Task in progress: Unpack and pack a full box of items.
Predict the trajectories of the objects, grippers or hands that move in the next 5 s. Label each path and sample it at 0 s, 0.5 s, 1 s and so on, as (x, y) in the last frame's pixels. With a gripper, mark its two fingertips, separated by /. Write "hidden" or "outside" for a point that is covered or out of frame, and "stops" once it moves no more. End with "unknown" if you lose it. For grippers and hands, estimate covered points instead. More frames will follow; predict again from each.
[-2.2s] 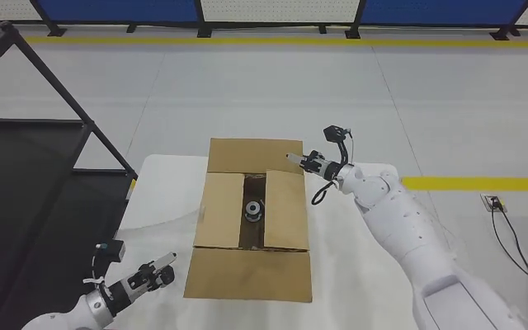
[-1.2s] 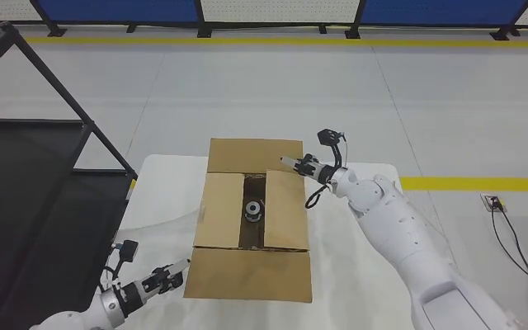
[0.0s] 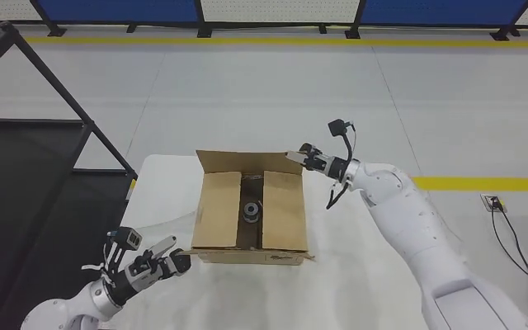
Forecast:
brown cardboard box: (249, 210) (247, 216) (246, 221) stops
left gripper: (175, 238)/(188, 262) (188, 221)/(196, 247) (200, 205)/(205, 233) (206, 201)/(209, 231) (212, 198)/(213, 229) (218, 192)/(219, 224) (180, 181)/(195, 212) (145, 194)/(168, 226) (147, 207)/(169, 239) (145, 214)/(167, 245) (128, 213)/(153, 241)
right gripper: (286, 154)/(301, 150) (275, 163)/(292, 163) (264, 172)/(284, 175) (265, 173)/(285, 190) (267, 173)/(286, 199) (264, 177)/(282, 206) (263, 186)/(281, 212) (263, 192)/(281, 216) (263, 195)/(281, 218) stops

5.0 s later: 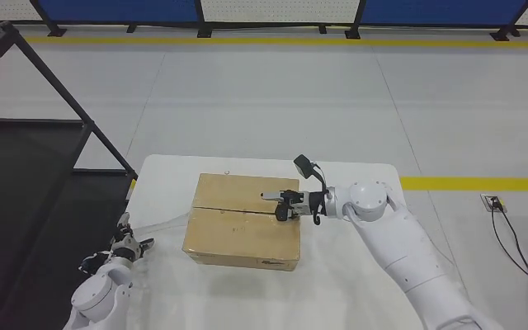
clear tape strip: (152, 226) (152, 226) (149, 213) (145, 205) (141, 199) (139, 186) (132, 177) (142, 174) (153, 171) (163, 168) (198, 172)
left gripper: (128, 213)/(153, 241) (125, 208)/(153, 235) (111, 198)/(146, 219) (103, 187)/(141, 209) (96, 177)/(135, 200) (99, 161)/(139, 185) (93, 151)/(134, 179) (128, 150)/(155, 176) (162, 149)/(175, 174) (196, 148)/(196, 171) (241, 159)/(216, 167)
right gripper: (261, 196)/(280, 218) (261, 196)/(281, 218) (260, 196)/(281, 218) (260, 196)/(280, 219) (259, 197)/(279, 220) (258, 198)/(279, 221) (258, 196)/(278, 219) (263, 196)/(281, 220) (268, 196)/(284, 221) (272, 196)/(286, 222) (284, 196)/(293, 221)

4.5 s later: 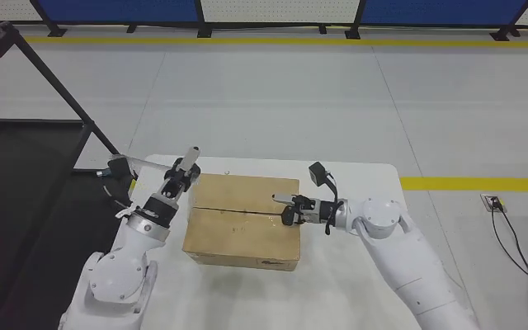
clear tape strip: (163, 168) (198, 172) (220, 175) (230, 180) (237, 187) (245, 193) (245, 197) (243, 199) stops
left gripper: (196, 148)/(196, 171) (241, 159)/(216, 167) (268, 169)/(230, 168) (280, 177)/(244, 177) (291, 185)/(261, 188) (302, 194)/(277, 198) (276, 176)/(257, 192) (240, 151)/(227, 181) (217, 133)/(209, 173) (243, 140)/(236, 179) (271, 151)/(261, 187)
right gripper: (272, 196)/(286, 222) (284, 196)/(293, 221) (296, 195)/(301, 219) (307, 196)/(308, 219) (316, 198)/(314, 221) (325, 199)/(321, 222) (329, 199)/(324, 221) (332, 197)/(327, 220) (335, 196)/(329, 218) stops

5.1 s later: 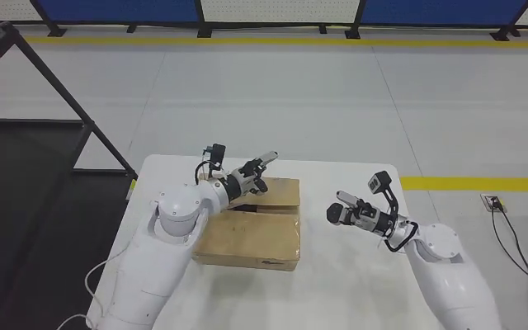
clear tape strip: (241, 201) (242, 201) (245, 200) (249, 203) (250, 205) (250, 206) (249, 208) stops
left gripper: (276, 153)/(266, 189) (288, 163)/(274, 197) (283, 155)/(272, 191) (257, 137)/(251, 175) (244, 136)/(242, 173) (230, 143)/(231, 179) (213, 154)/(217, 190) (205, 162)/(211, 197) stops
right gripper: (337, 193)/(331, 216) (338, 197)/(331, 220) (339, 198)/(332, 220) (339, 193)/(332, 215) (336, 182)/(328, 202) (320, 178)/(319, 197) (297, 178)/(305, 199) (282, 179)/(296, 201) (278, 178)/(295, 198) (273, 178)/(295, 196) (270, 185)/(291, 202)

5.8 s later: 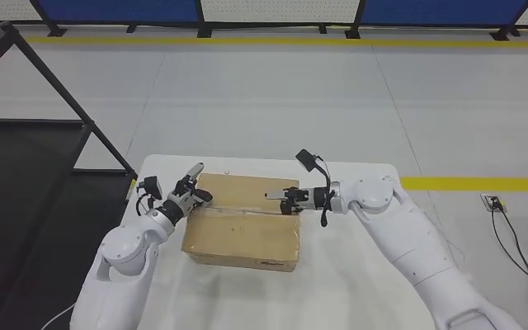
left gripper: (202, 164)/(210, 198) (187, 162)/(200, 195) (171, 159)/(191, 191) (190, 175)/(202, 208) (160, 177)/(181, 208) (129, 179)/(159, 207) (122, 183)/(155, 210) (133, 184)/(163, 212) (145, 179)/(173, 209) (154, 174)/(179, 205) (163, 169)/(186, 200)
right gripper: (265, 196)/(285, 212) (257, 185)/(277, 204) (250, 190)/(271, 209) (241, 196)/(264, 215) (225, 197)/(249, 216) (209, 198)/(235, 217) (198, 196)/(224, 217) (198, 193)/(223, 215) (214, 192)/(236, 215) (233, 192)/(252, 215) (251, 192)/(268, 215)

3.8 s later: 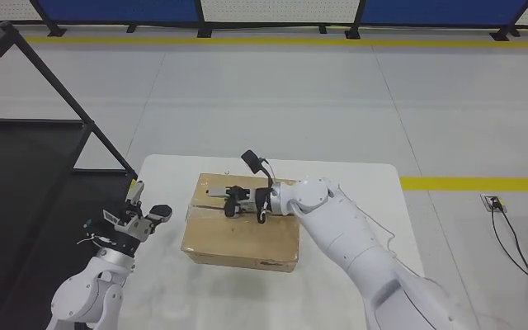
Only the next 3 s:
left gripper: (141, 181)/(170, 210) (150, 176)/(176, 206) (159, 171)/(183, 202) (167, 167)/(188, 199) stops
right gripper: (206, 191)/(229, 214) (225, 192)/(246, 215) (244, 192)/(262, 215) (265, 192)/(280, 216) (289, 190)/(299, 217) (296, 189)/(305, 217) (295, 190)/(304, 218)

